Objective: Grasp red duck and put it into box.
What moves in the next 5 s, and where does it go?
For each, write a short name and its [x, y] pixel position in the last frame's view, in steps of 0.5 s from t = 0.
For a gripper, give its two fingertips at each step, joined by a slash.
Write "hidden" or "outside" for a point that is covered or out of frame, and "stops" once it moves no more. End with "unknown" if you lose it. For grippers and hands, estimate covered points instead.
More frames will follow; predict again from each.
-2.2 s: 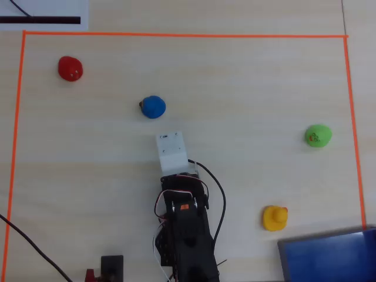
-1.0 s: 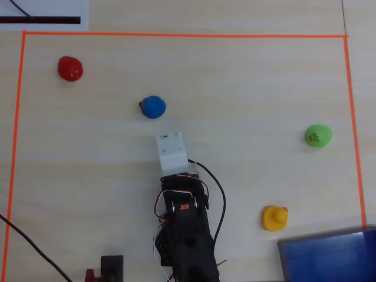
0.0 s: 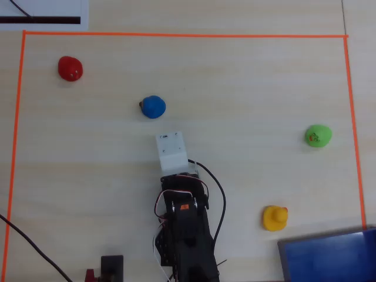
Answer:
red duck: [70, 69] [70, 69] [70, 69] [70, 69] [70, 69] [70, 69] [70, 69] [70, 69] [77, 58] [86, 45] [94, 32]
gripper: [179, 176]/[179, 176] [179, 176]/[179, 176] [160, 128]/[158, 129] [121, 77]/[102, 79] [109, 86]/[86, 90] [95, 72]/[70, 78] [84, 62]/[60, 67] [82, 62]/[58, 66] [75, 63]/[51, 68] [77, 59]/[73, 60] [93, 34]/[88, 34]

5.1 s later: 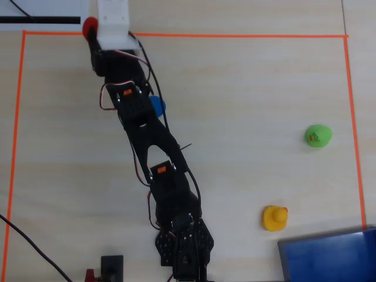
red duck: [96, 29] hidden hidden hidden hidden hidden [330, 259] stops
gripper: [105, 22]/[100, 21] [261, 34]/[257, 31] outside/[375, 181] [352, 273]/[354, 268] [341, 273]/[343, 269] [357, 277]/[367, 256] outside [181, 127]/[180, 127] [175, 170]/[175, 170] [180, 176]/[180, 176] [180, 176]/[180, 176]

